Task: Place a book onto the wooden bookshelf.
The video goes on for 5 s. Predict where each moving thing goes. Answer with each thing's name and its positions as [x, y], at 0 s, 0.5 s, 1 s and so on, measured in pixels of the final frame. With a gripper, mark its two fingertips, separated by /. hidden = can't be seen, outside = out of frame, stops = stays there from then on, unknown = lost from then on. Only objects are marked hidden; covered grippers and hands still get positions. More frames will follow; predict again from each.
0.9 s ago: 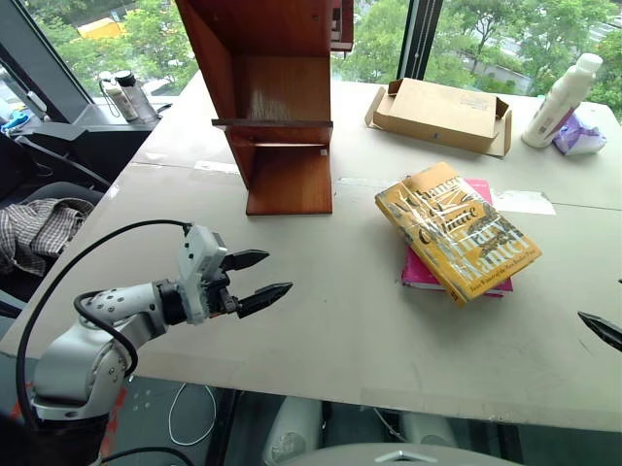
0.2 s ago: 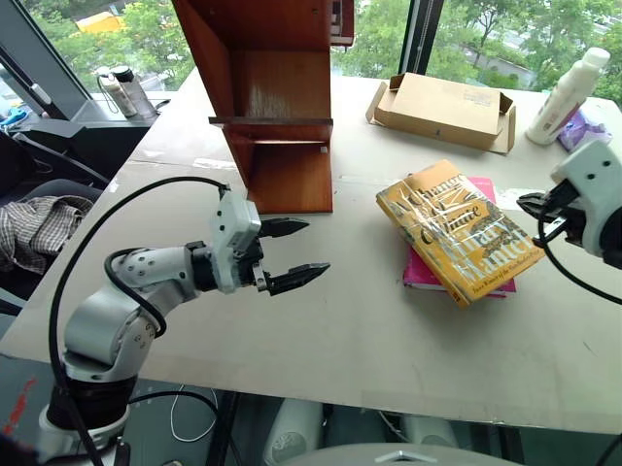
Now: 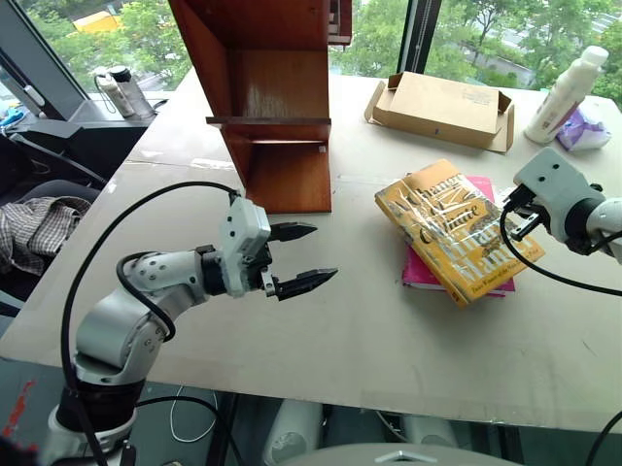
yellow hardcover book: [456, 230] [438, 231] [435, 235] [428, 232] [432, 233] [439, 218] [457, 85] [418, 37] [298, 102] stops
left gripper: [318, 228]/[338, 270] [318, 234]/[340, 275] [308, 244]/[332, 265] [367, 226]/[361, 250] [409, 219]/[394, 241] [411, 206]/[400, 223] [432, 56]/[421, 78] [413, 8]/[410, 47] [303, 84]/[305, 112] [292, 75]/[311, 118] [305, 86]/[333, 141]
right gripper: [502, 204]/[506, 198] [474, 217]/[478, 210] [517, 225]/[527, 214] [533, 296]/[567, 256] [529, 314]/[574, 271] [525, 297]/[568, 255] [536, 219]/[570, 182] [515, 180]/[548, 146] [521, 180]/[555, 142] [526, 182]/[560, 141] [531, 181]/[564, 136]

